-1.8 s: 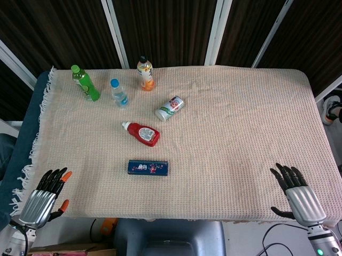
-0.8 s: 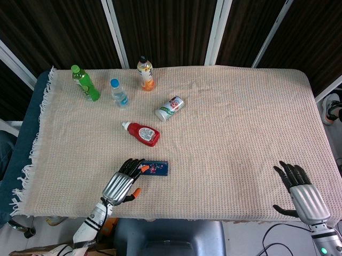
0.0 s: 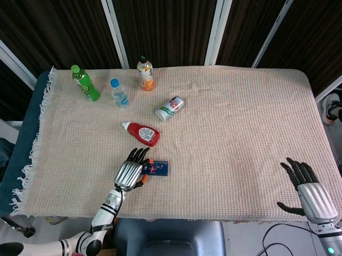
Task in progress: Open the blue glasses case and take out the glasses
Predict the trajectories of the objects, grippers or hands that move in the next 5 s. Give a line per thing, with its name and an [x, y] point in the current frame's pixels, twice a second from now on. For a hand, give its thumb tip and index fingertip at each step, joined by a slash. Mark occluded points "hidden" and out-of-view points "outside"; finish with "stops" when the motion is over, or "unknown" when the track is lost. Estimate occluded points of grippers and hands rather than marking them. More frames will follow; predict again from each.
blue glasses case: [148, 167] [148, 168] [148, 168] [150, 166] [151, 163] [151, 163] [151, 163] [139, 167] [129, 176] [130, 188] [139, 193]
wire-frame glasses: hidden hidden hidden [149, 171] [149, 171] [149, 171] [149, 171] [141, 175] [135, 180] [138, 187] [146, 188]
left robot hand: [146, 175]/[152, 161] [146, 173]/[152, 161] [147, 169]/[152, 159] [149, 159]/[153, 145] [144, 160]/[150, 145] [135, 168]/[143, 161] [128, 170]/[136, 164] [119, 179]/[126, 175] [117, 193]/[123, 189] [132, 207]/[140, 201] [145, 207]/[155, 202]
right robot hand: [277, 203]/[281, 163] [278, 203]/[282, 163] [278, 203]/[283, 162] [279, 202]/[285, 162] [279, 203]/[283, 162] [277, 204]/[281, 163] [277, 204]/[281, 164] [277, 204]/[281, 163] [278, 204]/[282, 163] [279, 204]/[284, 163] [283, 204]/[290, 162]

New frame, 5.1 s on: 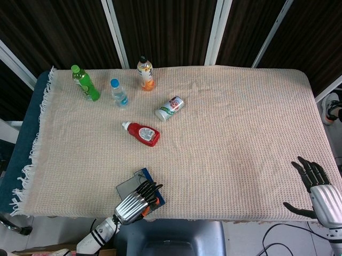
blue glasses case: [141, 194] [151, 195] [154, 189] [154, 189] [154, 189] [154, 189] [154, 189] [152, 190] [151, 186] [150, 180] [147, 173]
wire-frame glasses: [148, 188] [153, 185] [152, 179] [152, 179] [152, 179] [152, 179] [152, 179] [151, 180] [151, 177] [150, 171] [147, 164]
left robot hand: [149, 207]/[158, 202] [159, 197]/[169, 190] [157, 184]/[167, 176] [157, 179]/[164, 169] [153, 175]/[159, 165] [152, 176]/[158, 166] [151, 176]/[157, 167] [152, 176]/[157, 168] [153, 173]/[157, 165] [152, 167]/[156, 159] [148, 161]/[151, 152]
right robot hand: [284, 204]/[292, 162] [289, 202]/[300, 161] [292, 201]/[305, 159] [289, 202]/[299, 160] stops

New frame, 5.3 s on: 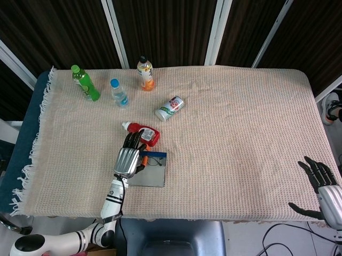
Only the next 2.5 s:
blue glasses case: [146, 169] [143, 166] [143, 159] [143, 158] [128, 147] [116, 142]
wire-frame glasses: [146, 161] [144, 158] [144, 169] stops
left robot hand: [146, 157]/[149, 149] [144, 154]/[146, 146] [142, 151]/[145, 141] [141, 150]/[144, 140] [124, 137]/[125, 126] [114, 135]/[113, 119]

